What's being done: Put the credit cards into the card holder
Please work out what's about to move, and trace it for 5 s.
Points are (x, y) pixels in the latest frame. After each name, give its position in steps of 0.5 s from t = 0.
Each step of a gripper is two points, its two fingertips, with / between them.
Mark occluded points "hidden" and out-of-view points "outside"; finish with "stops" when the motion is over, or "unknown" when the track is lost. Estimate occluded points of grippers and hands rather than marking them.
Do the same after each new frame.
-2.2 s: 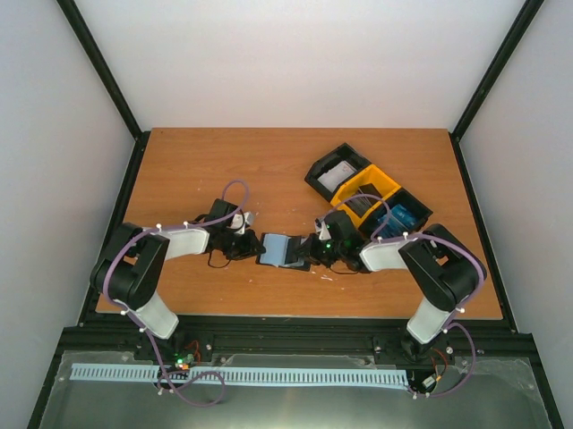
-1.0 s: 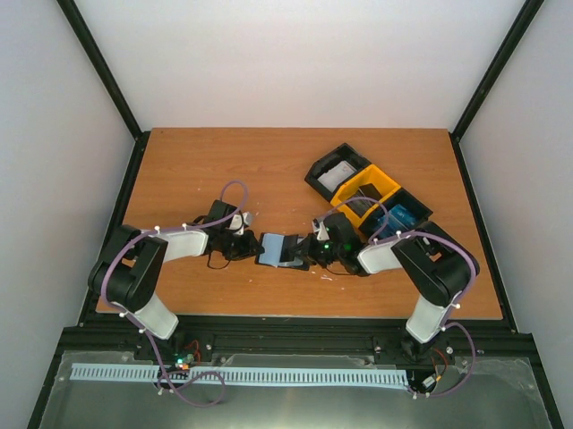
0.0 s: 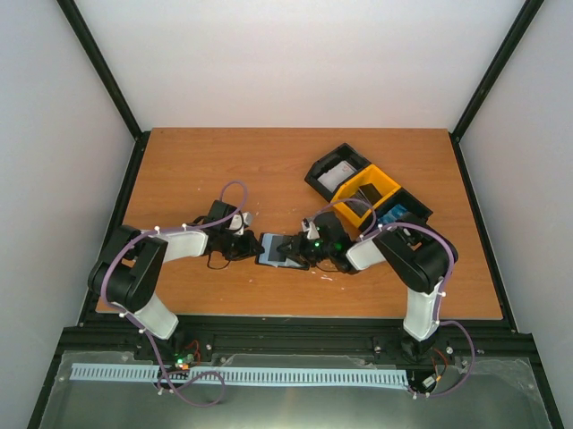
robot's left gripper: (260, 251)/(263, 250) (260, 251)/(263, 250) (254, 249)/(263, 246) (256, 247)/(268, 242) (258, 242)/(269, 235) (262, 249)/(271, 242) (265, 248)/(272, 243) (269, 247)/(272, 244) stops
robot's right gripper: (277, 250)/(281, 253) (269, 247)/(274, 251) (270, 250)/(271, 251) (270, 249)/(270, 249) (270, 247)/(270, 247) (269, 247)/(270, 248) (268, 249)/(272, 253) (270, 249)/(279, 256) (270, 249)/(280, 255) (266, 247)/(275, 254) (263, 245)/(272, 253)

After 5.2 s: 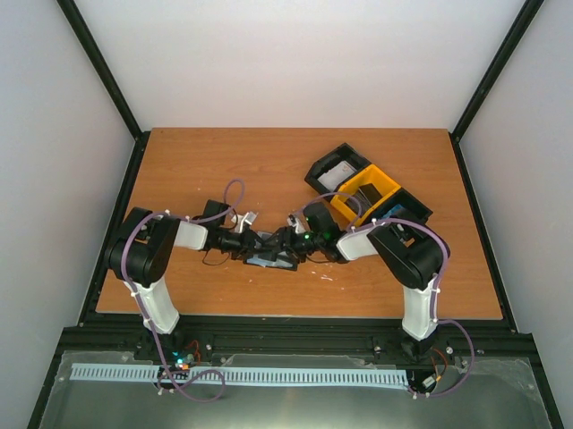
black credit card: (269, 248) (268, 248) (266, 248) (264, 248) (263, 248) (269, 250) (281, 251) stops
robot's left gripper: (269, 251)/(272, 249) (270, 251)/(270, 250) (270, 251)/(270, 251) (269, 252)/(271, 251) (266, 251)/(269, 249) (270, 246)/(275, 242) (284, 253)/(289, 250) (270, 224)/(284, 223) (236, 226)/(260, 221) (233, 225)/(257, 221) (230, 219)/(255, 217)
robot's right gripper: (262, 246)/(271, 255) (267, 249)/(278, 258) (266, 248)/(275, 255) (264, 245)/(271, 252) (274, 242)/(285, 249) (292, 230)/(305, 236) (301, 232)/(314, 238) (327, 206)/(343, 210) (391, 201)/(410, 206) (390, 217)/(405, 219) (389, 216)/(406, 216)

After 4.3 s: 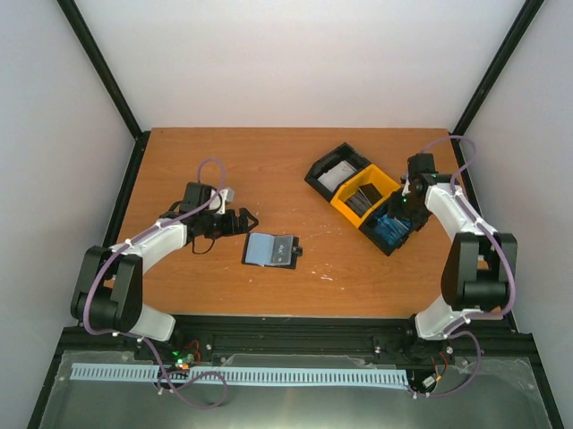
blue credit card: (402, 217) (402, 217) (402, 217) (403, 217) (405, 216) (407, 214) (411, 211) (413, 210) (412, 209) (412, 207) (387, 180)
joined black and yellow card bins: (368, 198) (368, 198) (368, 197) (368, 196) (369, 195) (371, 194) (372, 193) (374, 192) stops
robot's right gripper: (390, 215)/(405, 218) (391, 214)/(407, 213) (391, 220)/(407, 219) (396, 218)/(406, 218) (400, 215)/(410, 214) (408, 209)/(416, 208) (415, 203)/(420, 202) (416, 202)/(423, 200) (418, 199)/(420, 198) (423, 193)/(424, 193) (402, 171)/(403, 171)

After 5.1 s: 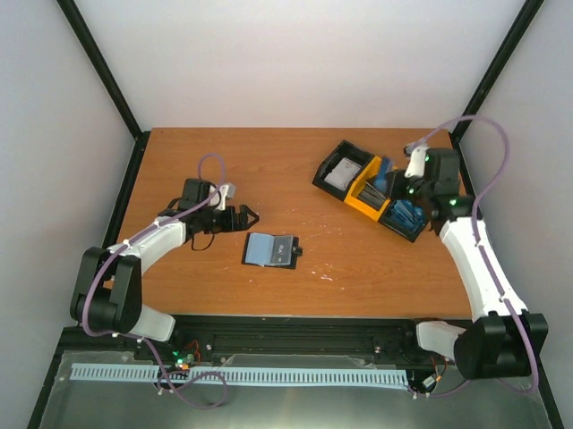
blue credit card: (383, 176) (279, 238) (276, 244) (277, 247) (273, 249) (265, 248) (261, 248) stops
robot's left gripper: (235, 221)/(257, 218) (237, 248)/(253, 243) (240, 254)/(251, 249) (241, 254)/(250, 250) (242, 254)/(249, 251) (243, 254)/(250, 251) (243, 254)/(250, 251) (238, 249)/(249, 244) (239, 240)/(252, 235) (243, 242)/(255, 236) (249, 246)/(259, 240)
robot's right gripper: (386, 177)/(387, 177) (282, 238)/(283, 238) (279, 243)/(280, 244) (281, 247)/(281, 247) (275, 249)/(276, 250) (269, 247)/(272, 249) (260, 244)/(267, 249) (258, 246)/(262, 248) (256, 244)/(257, 244) stops

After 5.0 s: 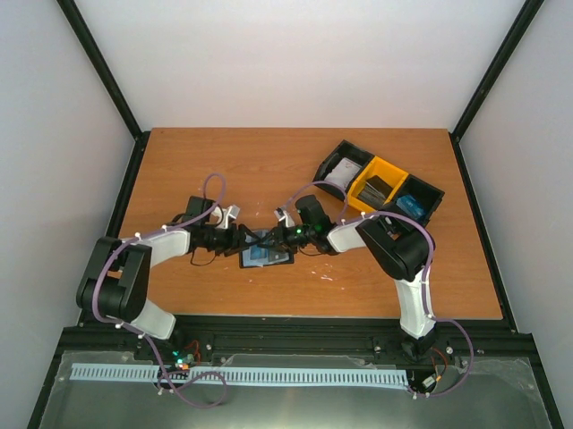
robot's left gripper: (249, 246)/(259, 240) (251, 247)/(260, 242) (253, 248)/(261, 243) (255, 247)/(261, 243) (255, 246)/(260, 242) (253, 245)/(257, 243) (253, 245)/(254, 244) (253, 245)/(253, 245) (249, 248)/(251, 247) (255, 252)/(262, 246) (264, 255)/(272, 249)
robot's right gripper: (257, 245)/(258, 246) (257, 246)/(258, 247) (258, 247)/(266, 252) (258, 246)/(268, 250) (257, 247)/(265, 250) (256, 253)/(262, 254) (253, 250)/(261, 253) (258, 251)/(268, 252) (267, 250)/(278, 249) (270, 237)/(282, 237) (278, 242)/(290, 242)

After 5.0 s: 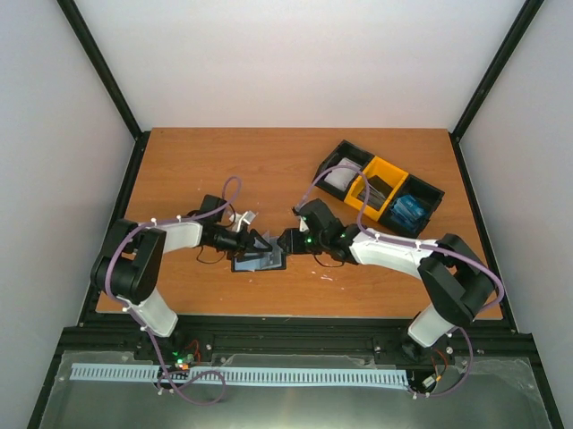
joined black and yellow card bins: (378, 190) (378, 190) (378, 190) (378, 190) (378, 190) (378, 190) (376, 189) (370, 186) (361, 183) stops
robot's left gripper: (264, 255)/(272, 249) (265, 250)/(272, 245) (268, 253)/(276, 249) (245, 224)/(258, 219) (226, 233)/(243, 226) stops
robot's right gripper: (278, 242)/(290, 242) (283, 242)/(295, 241) (284, 242)/(296, 242) (286, 233)/(301, 232) (363, 186)/(380, 187) (400, 201)/(414, 204) (402, 203)/(415, 203) (380, 205)/(394, 205) (381, 203)/(395, 201) stops

